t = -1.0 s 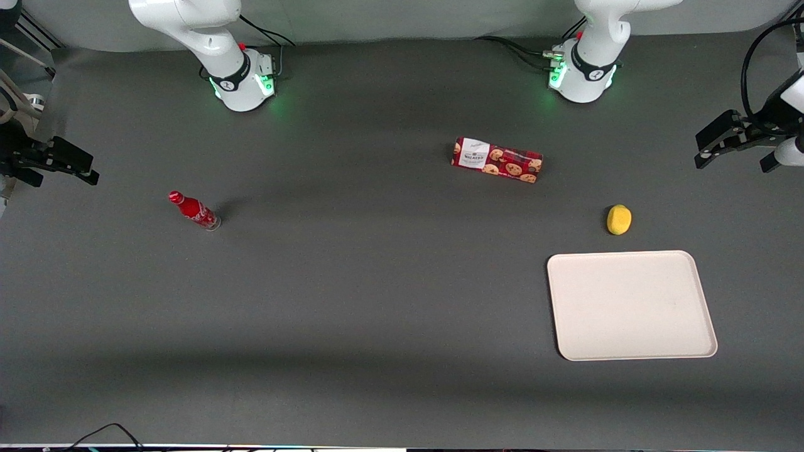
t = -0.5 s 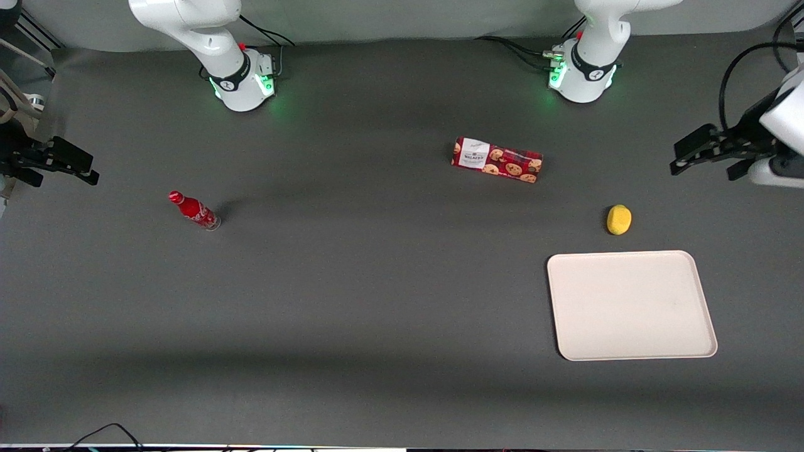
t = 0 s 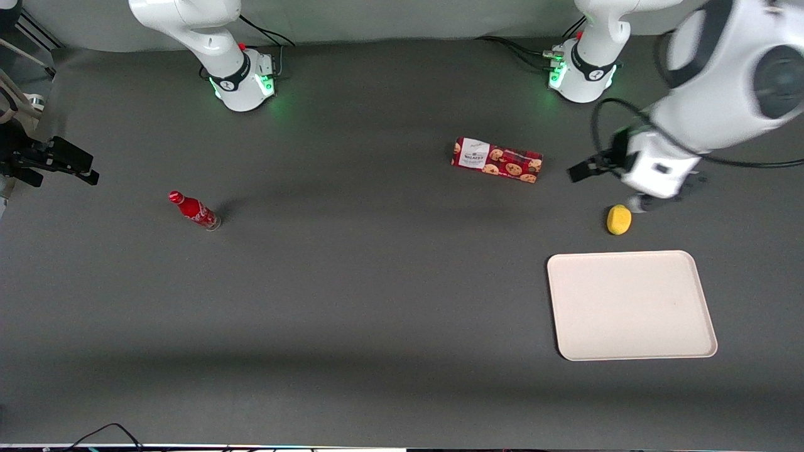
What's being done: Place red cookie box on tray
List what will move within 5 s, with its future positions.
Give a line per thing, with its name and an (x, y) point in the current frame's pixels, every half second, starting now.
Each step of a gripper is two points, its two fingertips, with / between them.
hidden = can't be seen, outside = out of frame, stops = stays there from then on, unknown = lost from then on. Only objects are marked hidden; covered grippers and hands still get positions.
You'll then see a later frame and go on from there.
red cookie box: (498, 161) (498, 161) (498, 161) (498, 161) (497, 161) (496, 164) (494, 169) (564, 205) (651, 254) (727, 299) (717, 300)
gripper: (575, 177)/(615, 160) (499, 174)/(523, 148) (500, 168)/(521, 143) (500, 171)/(518, 147) (496, 168)/(511, 148) (498, 164)/(501, 160) (498, 168)/(499, 166) (558, 201)/(559, 200) (667, 257)/(669, 256) (731, 298)/(734, 298) (703, 298)/(705, 298)

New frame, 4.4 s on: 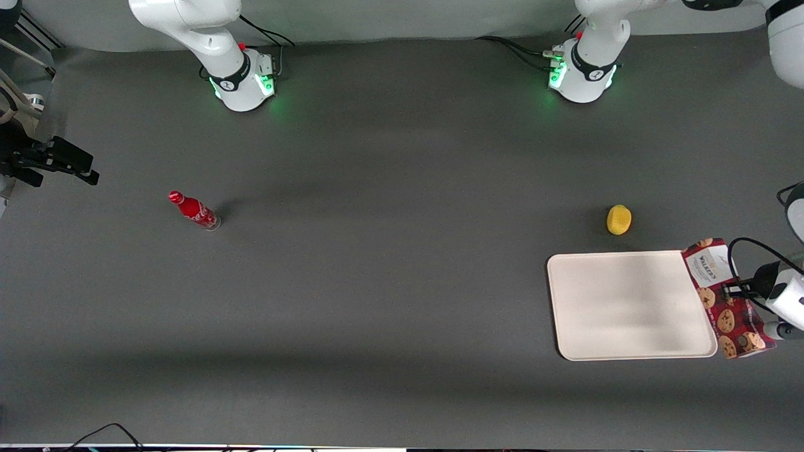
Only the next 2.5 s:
red cookie box: (729, 299) (718, 300) (707, 301) (697, 301) stops
gripper: (731, 294)/(733, 294) (706, 299)/(708, 299) (700, 302)/(714, 302) (719, 302)/(764, 302) (706, 238)/(758, 243) (705, 166)/(765, 170)

